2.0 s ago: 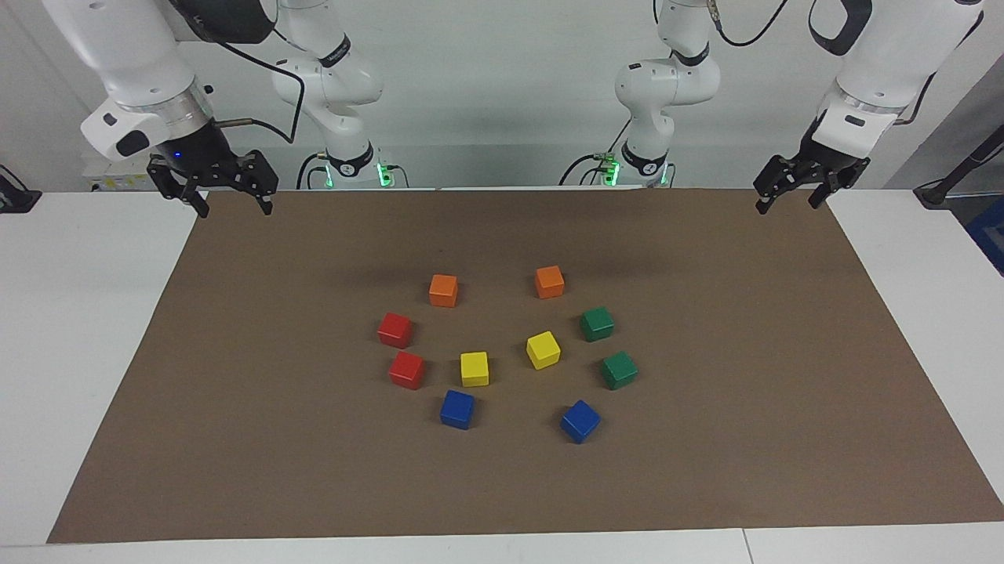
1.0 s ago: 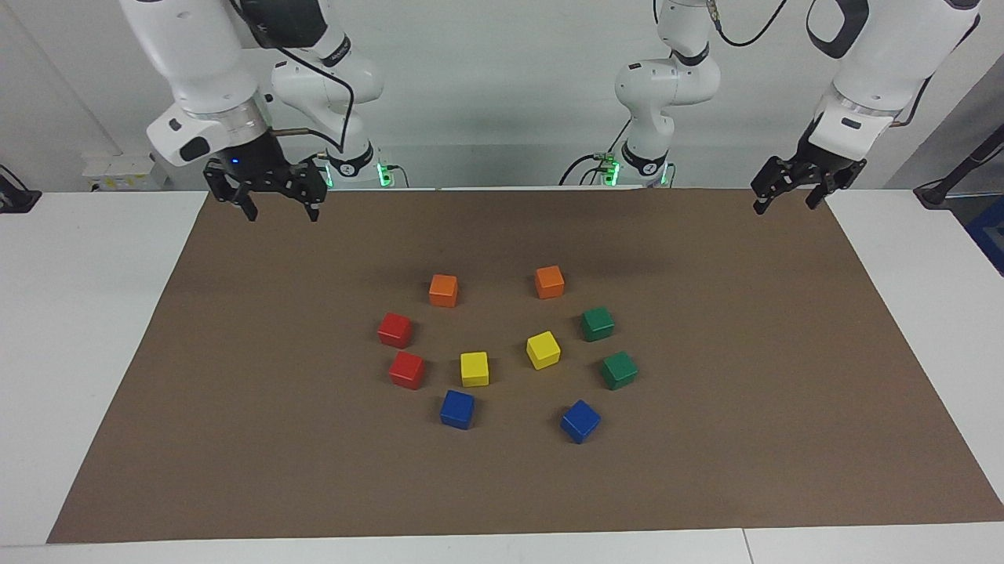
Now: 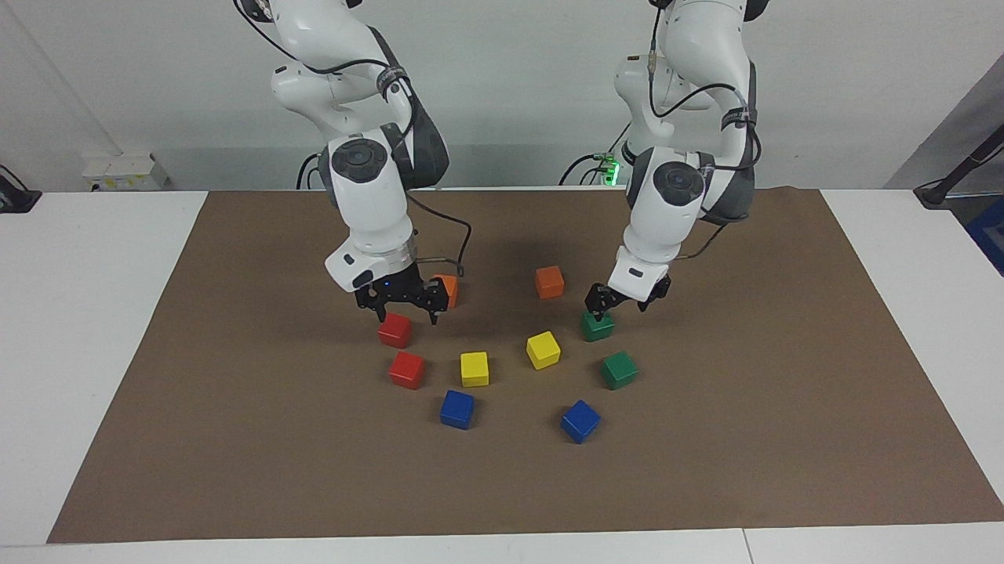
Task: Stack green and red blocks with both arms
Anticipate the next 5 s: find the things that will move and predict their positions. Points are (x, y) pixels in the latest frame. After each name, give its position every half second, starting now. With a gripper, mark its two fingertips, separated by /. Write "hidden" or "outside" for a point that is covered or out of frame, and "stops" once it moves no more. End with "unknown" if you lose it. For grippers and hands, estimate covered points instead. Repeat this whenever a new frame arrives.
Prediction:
red block: (395, 331) (395, 331) (395, 331) (395, 331) (395, 331) (376, 335) (291, 349) (268, 353) stops
green block: (598, 324) (598, 324) (597, 324) (600, 325) (642, 324) (753, 319) (784, 322) (794, 324) stops
robot's left gripper: (587, 331)/(626, 321) (583, 337)/(619, 324) (579, 335)/(614, 322) (581, 332)/(602, 325) (627, 332)/(649, 325) (758, 317)/(781, 313) (787, 320)/(810, 319) (780, 327)/(803, 327) (777, 326)/(809, 326) (793, 321)/(837, 322) (700, 336)/(740, 324)
robot's right gripper: (380, 319)/(426, 323) (366, 307)/(408, 318) (365, 307)/(405, 320) (371, 318)/(411, 331) (376, 327)/(414, 339) (377, 332)/(401, 338) (259, 352)/(287, 351) (262, 359)/(289, 356) (257, 357)/(283, 353) stops

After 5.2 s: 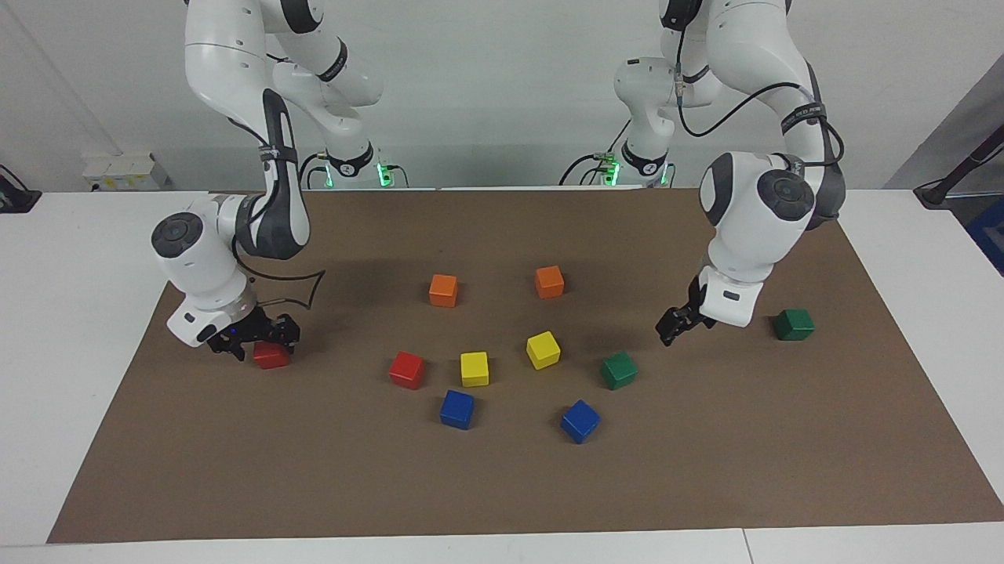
red block: (408, 370) (408, 370) (408, 370) (408, 370) (408, 370) (403, 371) (338, 369) (255, 365) (255, 356) (259, 350) (250, 342)
green block: (620, 370) (620, 370) (620, 370) (620, 370) (620, 370) (622, 369) (697, 345) (795, 314) (813, 309) stops
robot's left gripper: (670, 341)/(708, 325) (626, 371)/(659, 348) (623, 390)/(654, 364) (613, 394)/(645, 371) (615, 388)/(635, 374) (621, 386)/(640, 373) (719, 350)/(743, 342) (799, 309)/(824, 310) (797, 318)/(822, 320) stops
robot's right gripper: (243, 358)/(289, 352) (289, 338)/(339, 344) (377, 352)/(423, 363) (376, 365)/(420, 377) (388, 368)/(430, 379) (385, 375)/(410, 380) (281, 380)/(312, 378) (235, 367)/(265, 361) (251, 361)/(279, 355) (248, 353)/(276, 348) (241, 349)/(268, 345)

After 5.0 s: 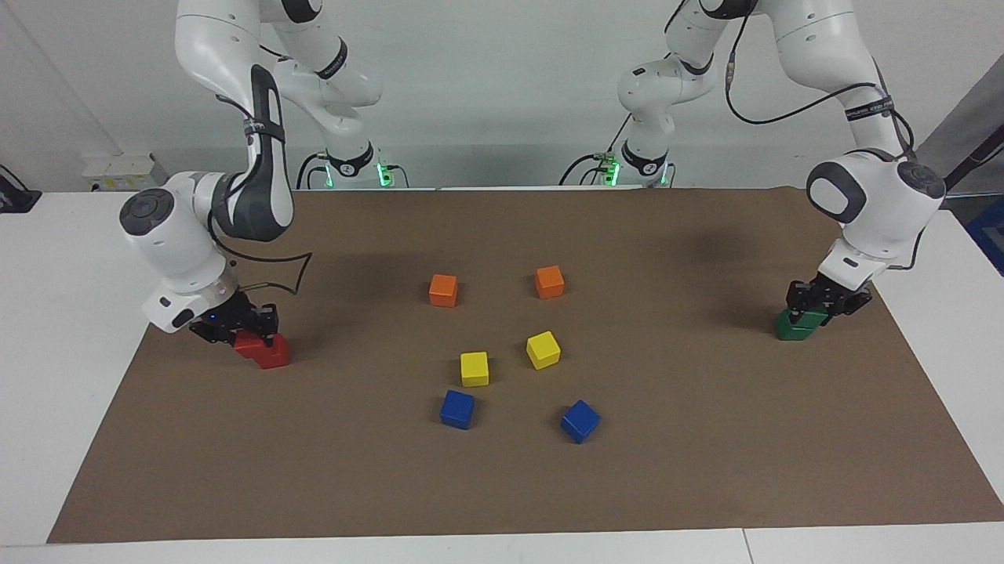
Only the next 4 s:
robot's left gripper: (796, 321)/(822, 323) (790, 318)/(833, 321) (809, 305)/(856, 309) (813, 274)/(858, 272) (796, 233)/(840, 227) (799, 207)/(843, 201) (777, 197)/(824, 192) (769, 200)/(817, 194) (775, 208)/(822, 201)
robot's right gripper: (241, 348)/(268, 344) (246, 345)/(273, 340) (247, 345)/(274, 340) (247, 344)/(275, 338) (235, 345)/(283, 336) (236, 318)/(287, 313) (230, 255)/(285, 250) (211, 222)/(269, 218) (202, 223)/(261, 220)

